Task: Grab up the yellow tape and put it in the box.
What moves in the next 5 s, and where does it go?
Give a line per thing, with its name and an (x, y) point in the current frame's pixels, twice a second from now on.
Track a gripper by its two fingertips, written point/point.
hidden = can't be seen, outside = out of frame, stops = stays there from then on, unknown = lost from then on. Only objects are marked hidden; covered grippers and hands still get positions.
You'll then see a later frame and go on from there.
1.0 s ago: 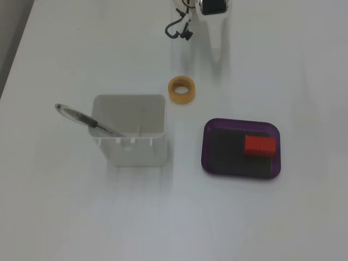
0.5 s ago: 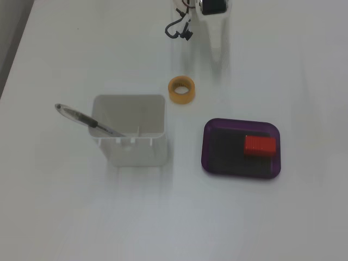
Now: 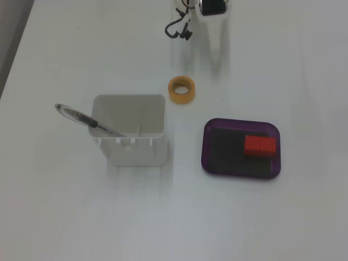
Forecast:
yellow tape roll: (182, 90) (182, 90) (182, 90) (182, 90) (182, 88) (196, 78) (248, 63) (252, 102) (231, 129) (228, 143) (228, 145)
gripper: (212, 57)/(212, 57) (186, 52)/(186, 52) (183, 54)/(182, 59) (184, 66)/(182, 76) (184, 73)/(183, 84) (187, 72)/(187, 73) (245, 56)/(245, 56) (254, 95)/(254, 95) (232, 119)/(232, 120) (231, 121)/(231, 123) (232, 106)/(234, 115)

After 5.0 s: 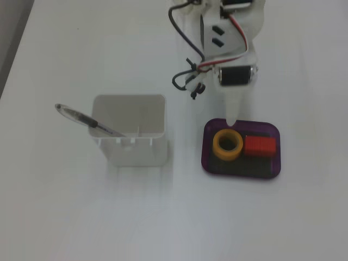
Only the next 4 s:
gripper: (232, 106)/(234, 115) (232, 38)/(234, 42) (219, 41)/(220, 45) (205, 58)/(205, 60) (197, 58)/(197, 59) stops

